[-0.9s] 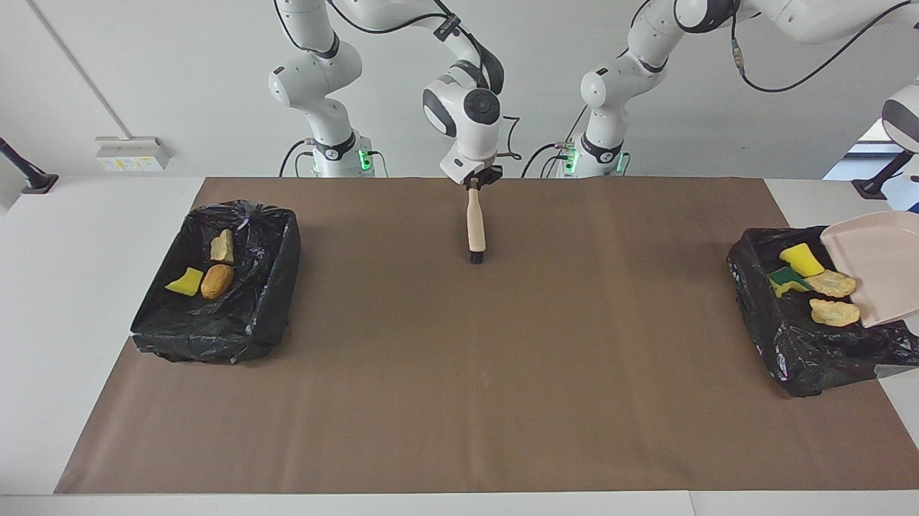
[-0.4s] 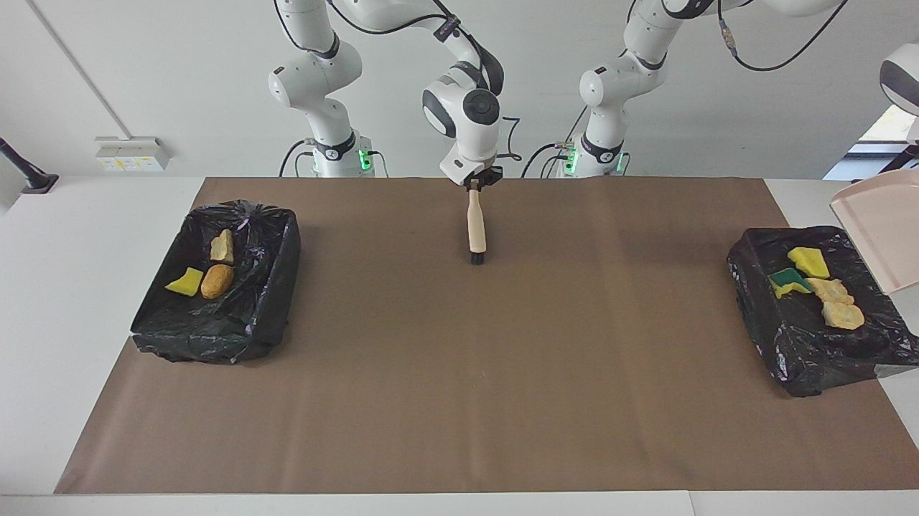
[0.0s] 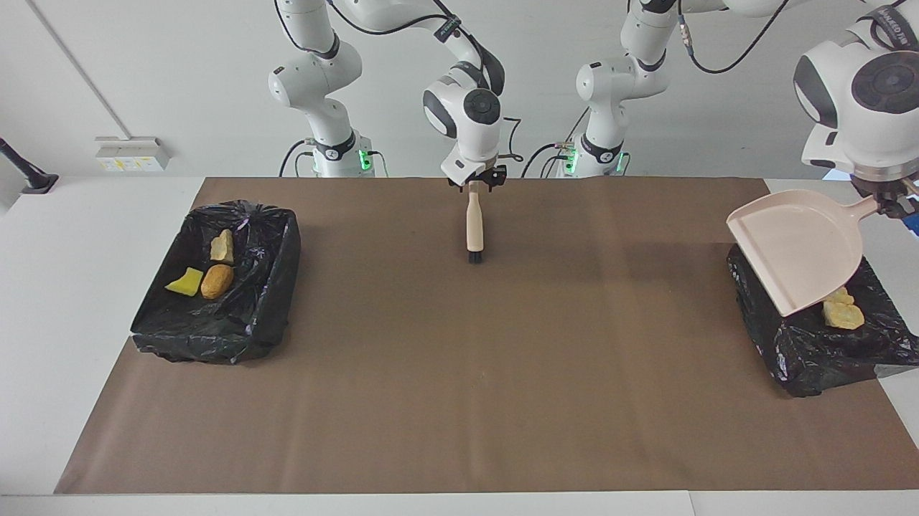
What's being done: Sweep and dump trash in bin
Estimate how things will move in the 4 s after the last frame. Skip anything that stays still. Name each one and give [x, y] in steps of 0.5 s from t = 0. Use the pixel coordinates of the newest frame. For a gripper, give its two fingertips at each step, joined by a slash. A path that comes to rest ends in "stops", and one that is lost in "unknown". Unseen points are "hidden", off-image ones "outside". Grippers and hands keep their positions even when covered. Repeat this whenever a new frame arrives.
pink dustpan: [803, 248] [678, 284] [560, 320] [506, 342] [482, 352] stops
robot's left gripper: [871, 195]/[883, 208] [719, 221]/[734, 230] [566, 255]/[581, 259] [498, 281]/[512, 282] [470, 301]/[484, 301] [468, 290]/[504, 290] [570, 222]/[615, 220] [668, 162]/[719, 164] [701, 149]/[755, 150]
robot's right gripper: [463, 190]/[489, 190] [444, 211]/[482, 212] [388, 229]/[429, 235] [281, 216]/[327, 221] [207, 164]/[256, 168] [187, 150]/[236, 155] stops

